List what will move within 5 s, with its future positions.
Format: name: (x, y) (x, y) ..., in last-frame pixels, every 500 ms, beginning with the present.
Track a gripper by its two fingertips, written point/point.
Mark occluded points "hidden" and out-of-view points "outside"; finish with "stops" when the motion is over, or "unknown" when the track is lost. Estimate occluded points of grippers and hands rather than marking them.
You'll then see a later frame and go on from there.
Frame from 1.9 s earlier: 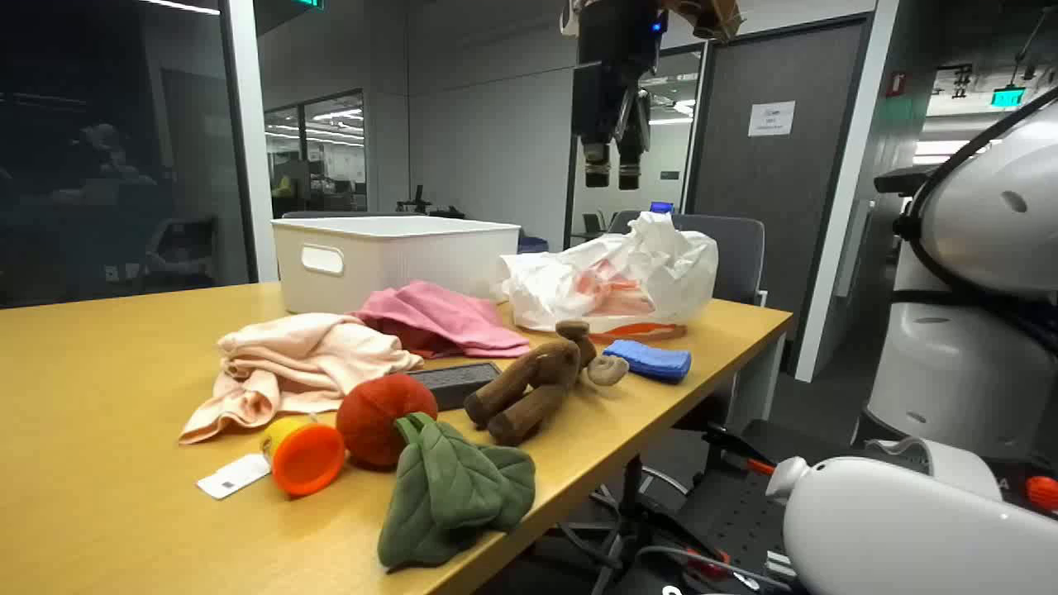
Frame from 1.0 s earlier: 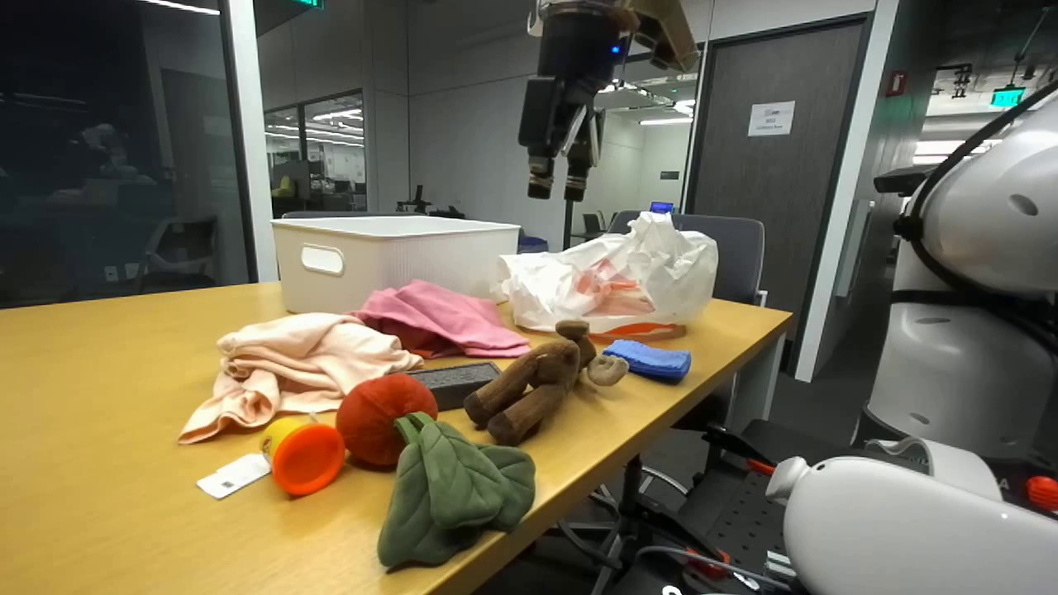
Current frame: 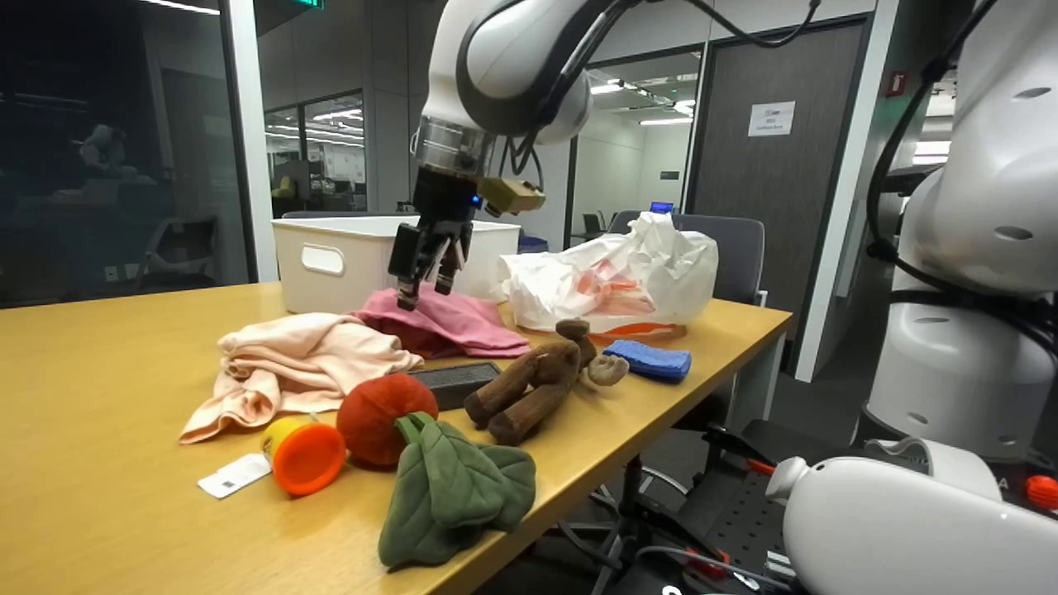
pink cloth: (438, 321) (438, 325) (430, 326) (428, 326) (441, 241) (413, 126) (396, 125) (392, 172) (384, 208) (388, 223) (383, 244)
gripper: (441, 293)/(408, 308) (424, 313)/(397, 333) (402, 317)/(389, 325) (414, 311)/(412, 312) (459, 205)/(457, 206) (437, 22)/(435, 23) (394, 35)/(392, 38) (418, 148)/(416, 152) (405, 130)/(384, 148) (410, 113)/(377, 135) (444, 167)/(413, 188)

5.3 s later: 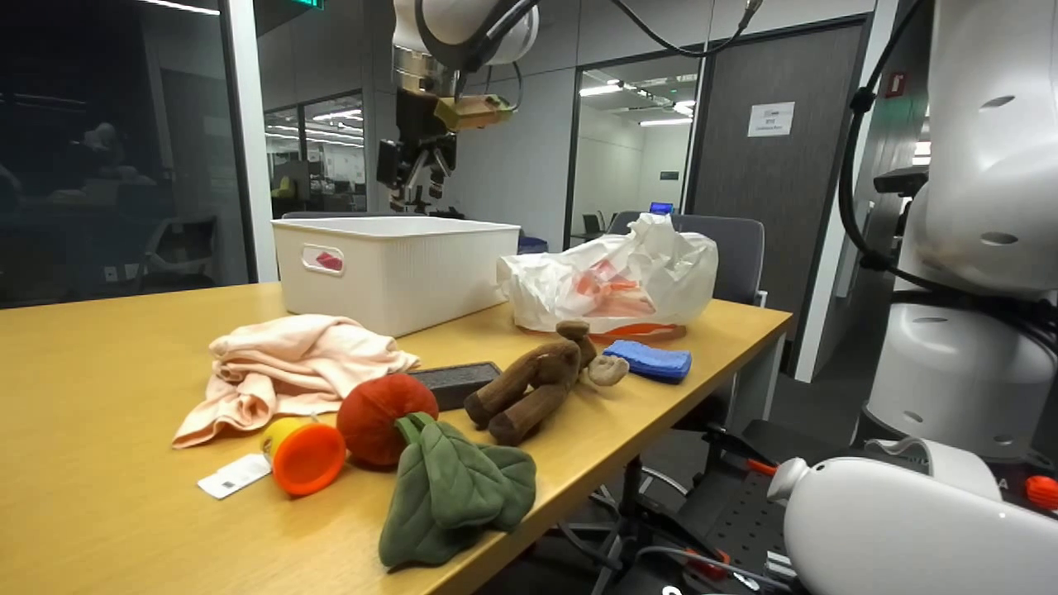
peach cloth: (289, 370) (289, 370) (289, 370) (289, 371) (288, 373) (281, 355) (255, 264) (330, 97) (393, 149) (395, 223) (380, 255)
gripper: (434, 196)/(399, 209) (378, 219)/(337, 217) (339, 287)/(297, 300) (348, 329)/(322, 359) (337, 338)/(321, 357) (337, 336)/(334, 339) (283, 191)/(279, 191) (352, 25)/(348, 26) (415, 99)/(412, 101) (419, 160)/(406, 171) (430, 151)/(398, 169)

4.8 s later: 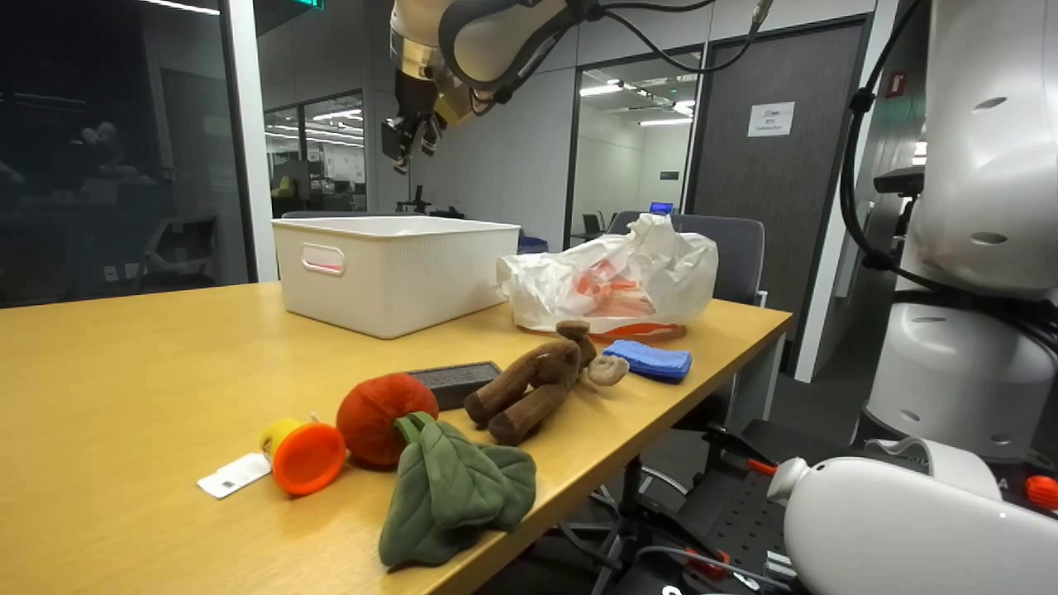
red plush radish with green leaves: (433, 468) (433, 468) (433, 468) (433, 468) (433, 468) (433, 468) (433, 469) (431, 471) (418, 448) (409, 391) (451, 281)
gripper: (426, 152)/(402, 170) (427, 147)/(391, 155) (440, 191)/(412, 192) (445, 268)/(428, 281) (430, 326)/(424, 348) (431, 344)/(429, 368) (430, 372)/(426, 402) (410, 403)/(410, 446) (400, 416)/(396, 437) (390, 379)/(385, 386) (457, 242)/(449, 243)

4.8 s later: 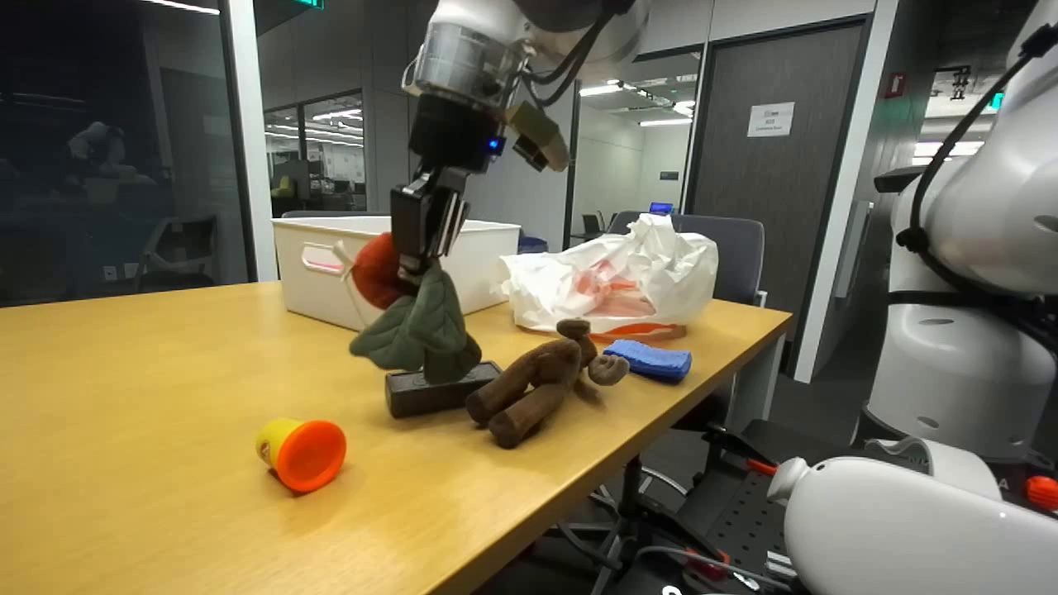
red plush radish with green leaves: (412, 312) (511, 234) (563, 235) (595, 274) (626, 307) (638, 314) stops
gripper: (417, 290)/(408, 293) (520, 204)/(512, 205) (590, 210)/(581, 211) (597, 250)/(588, 255) (640, 285)/(632, 292) (654, 295)/(635, 311) (625, 277)/(584, 299) (576, 278)/(528, 287) (565, 330)/(515, 341) (582, 369)/(551, 401) (571, 373)/(559, 397)

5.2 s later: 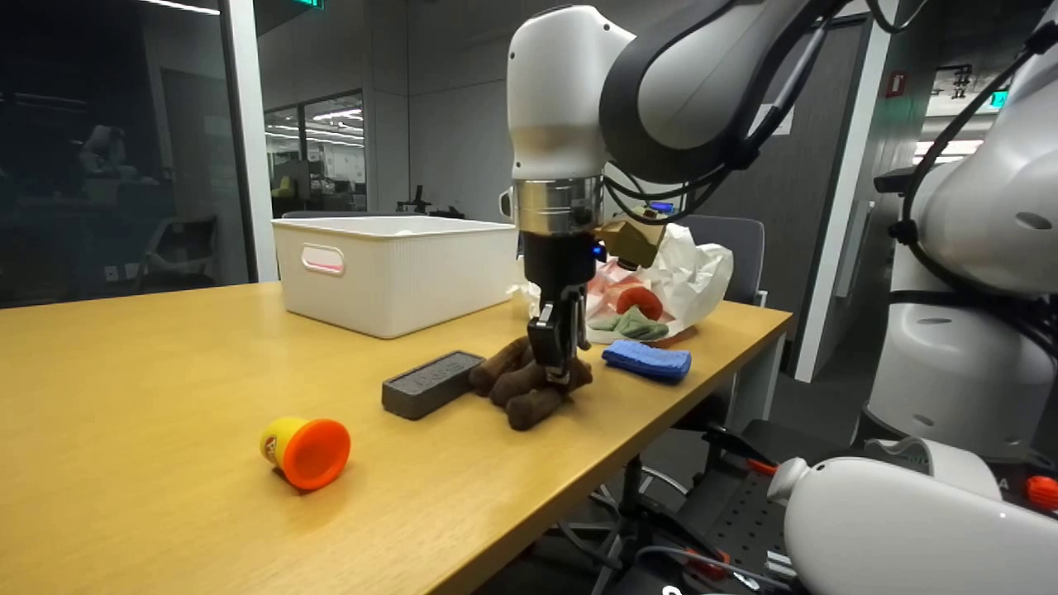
brown plush animal: (532, 377) (535, 319) (550, 257) (581, 252) (595, 268) (596, 288) stops
gripper: (565, 371)/(557, 387) (555, 328)/(551, 333) (562, 254)/(556, 257) (584, 254)/(577, 255) (588, 267)/(580, 265) (590, 292)/(582, 289) (596, 289)/(589, 286) (599, 297)/(570, 292) (604, 296)/(554, 287) (556, 290)/(502, 278) (557, 292)/(496, 289)

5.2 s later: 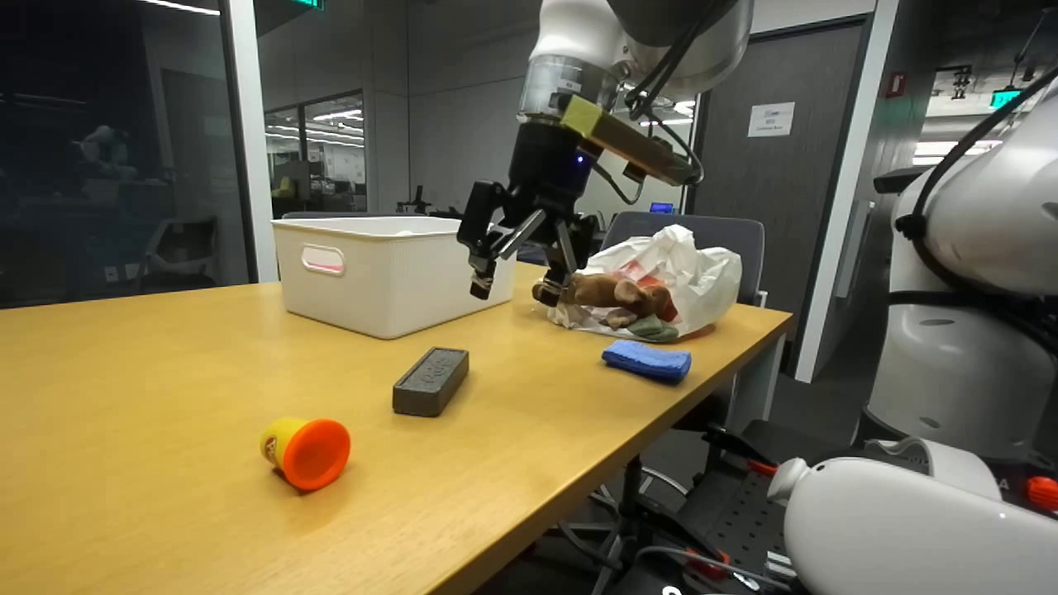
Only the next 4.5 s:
dark gray board eraser: (430, 382) (430, 382) (430, 382) (430, 382) (430, 383) (470, 338) (530, 291) (584, 266) (605, 256) (623, 246)
gripper: (545, 303)/(482, 298) (510, 324)/(443, 316) (488, 350)/(417, 350) (474, 367)/(402, 371) (459, 383)/(411, 387) (479, 354)/(435, 357) (552, 287)/(515, 287) (615, 264)/(581, 263) (624, 245)/(591, 245) (644, 227)/(612, 232)

